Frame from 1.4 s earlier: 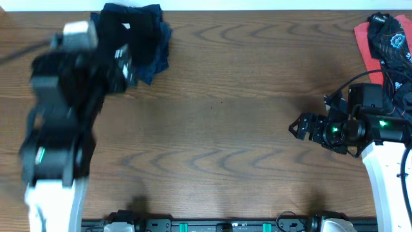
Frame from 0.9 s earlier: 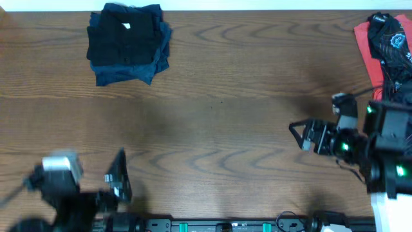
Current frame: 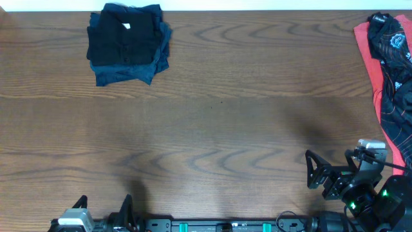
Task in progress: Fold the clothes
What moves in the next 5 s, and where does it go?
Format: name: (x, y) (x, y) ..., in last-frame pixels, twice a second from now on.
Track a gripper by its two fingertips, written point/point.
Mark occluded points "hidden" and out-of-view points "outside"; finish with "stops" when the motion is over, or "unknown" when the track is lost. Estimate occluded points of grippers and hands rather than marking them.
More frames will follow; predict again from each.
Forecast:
robot's left gripper: (89, 189)/(133, 192) (94, 195)/(136, 198) (94, 196)/(136, 198) (94, 196)/(136, 198) (94, 196)/(136, 198) (94, 196)/(136, 198) (94, 196)/(136, 198) (101, 178)/(142, 182) (121, 130)/(156, 134) (119, 127)/(152, 128) (116, 127)/(150, 128)
robot's right gripper: (310, 150)/(346, 151) (308, 156)/(343, 158) (309, 146)/(345, 148) (293, 132)/(326, 126) (307, 126)/(341, 126) (306, 128)/(339, 130) stops

